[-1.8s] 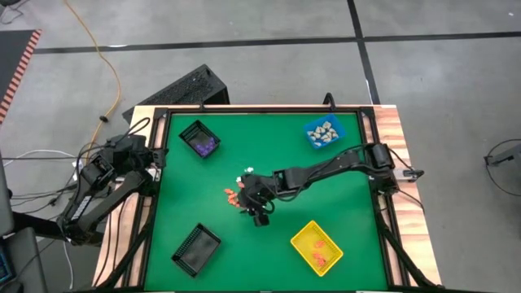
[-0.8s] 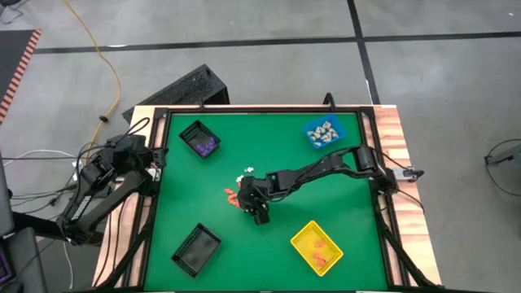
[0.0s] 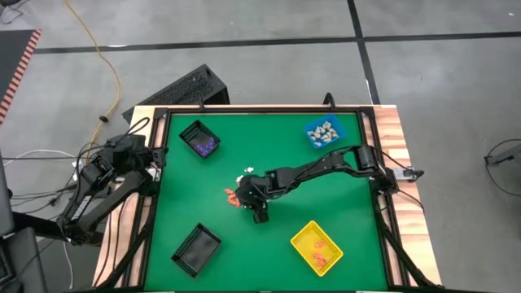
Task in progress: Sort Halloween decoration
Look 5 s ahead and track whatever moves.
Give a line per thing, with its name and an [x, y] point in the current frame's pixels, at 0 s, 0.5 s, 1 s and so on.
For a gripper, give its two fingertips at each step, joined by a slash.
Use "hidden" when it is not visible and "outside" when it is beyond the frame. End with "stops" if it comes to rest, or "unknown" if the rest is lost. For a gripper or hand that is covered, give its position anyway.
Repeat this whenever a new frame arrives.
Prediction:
robot's right gripper: [246, 207]/[246, 206] [244, 206]/[244, 205] [246, 209]/[244, 200] [251, 209]/[251, 203] [249, 203]/[249, 202] [294, 213]/[294, 211] [316, 238]/[316, 236] [318, 248]/[319, 246] [318, 247]/[319, 242] [311, 243]/[314, 231] [259, 201]/[261, 191]

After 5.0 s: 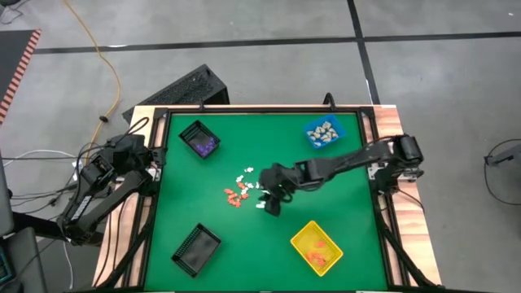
small orange decoration: [243, 196] hidden hidden hidden hidden hidden hidden hidden hidden hidden [307, 240]
robot's right gripper: [259, 201]/[261, 191] [238, 204]/[239, 194] [241, 205]/[240, 197] [241, 202]/[241, 193] [247, 203]/[247, 195] [248, 198]/[248, 196] [267, 207]/[267, 204] [317, 240]/[317, 238] [318, 247]/[319, 238] [303, 230]/[304, 218] [250, 193]/[253, 185]

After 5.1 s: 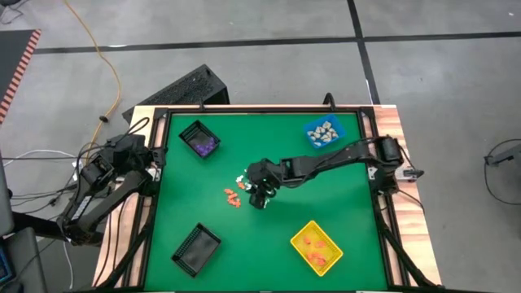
small orange decoration: [241, 186] hidden hidden hidden hidden hidden hidden hidden hidden hidden [312, 236]
robot's right gripper: [246, 191]/[249, 183] [237, 188]/[240, 180] [238, 185]/[242, 177] [240, 188]/[244, 182] [236, 183]/[237, 182] [254, 204]/[254, 203] [307, 240]/[307, 239] [309, 245]/[309, 244] [313, 243]/[316, 236] [284, 233]/[287, 224] [238, 204]/[240, 196]

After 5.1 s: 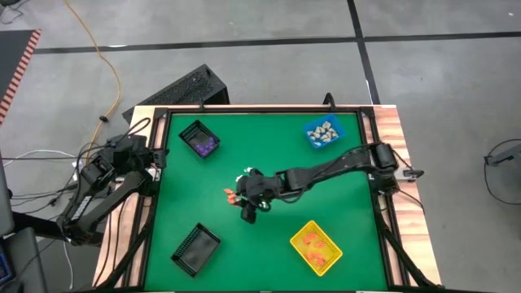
robot's right gripper: [234, 203]/[236, 195] [233, 208]/[234, 199] [234, 199]/[237, 191] [236, 200]/[239, 192] [235, 200]/[239, 193] [243, 208]/[247, 200] [239, 212]/[239, 203] [241, 211]/[240, 203] [246, 215]/[244, 207] [246, 212]/[245, 209] [245, 209]/[244, 208]

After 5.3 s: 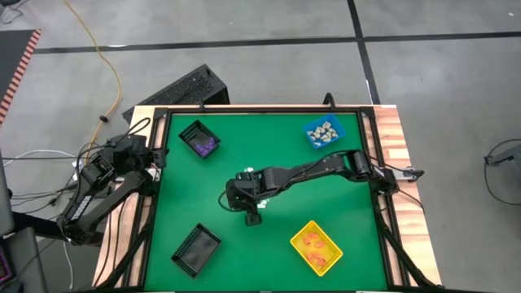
small orange decoration: hidden hidden hidden [263, 207] [290, 225] [313, 237] [325, 241] [318, 243] [314, 244] stops
robot's right gripper: [240, 205]/[239, 204] [242, 191]/[241, 189] [247, 181]/[247, 179] [266, 210]/[265, 209] [299, 232]/[299, 230] [312, 241]/[312, 240] [330, 239]/[331, 238] [316, 248]/[317, 246] [312, 248]/[314, 246] [311, 254]/[316, 246] [266, 204]/[269, 195]

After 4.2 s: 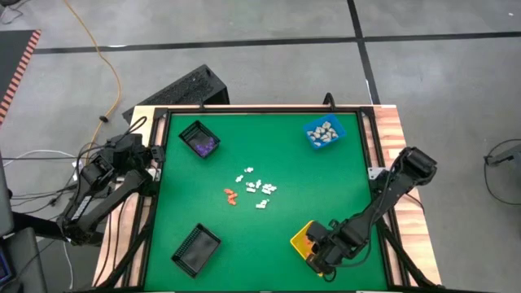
small orange decoration: [233, 196] [233, 196] [233, 196] [233, 196] [233, 196] [233, 196] [233, 196] [234, 195] [233, 196] [233, 196] [209, 197]
robot's right gripper: [313, 252]/[316, 248] [297, 239]/[301, 231] [252, 195]/[253, 185] [229, 196]/[228, 186] [232, 200]/[231, 192] [233, 200]/[232, 193] [234, 196]/[234, 191] [243, 198]/[243, 192] [237, 198]/[238, 193] [237, 196]/[237, 195] [231, 189]/[231, 188]

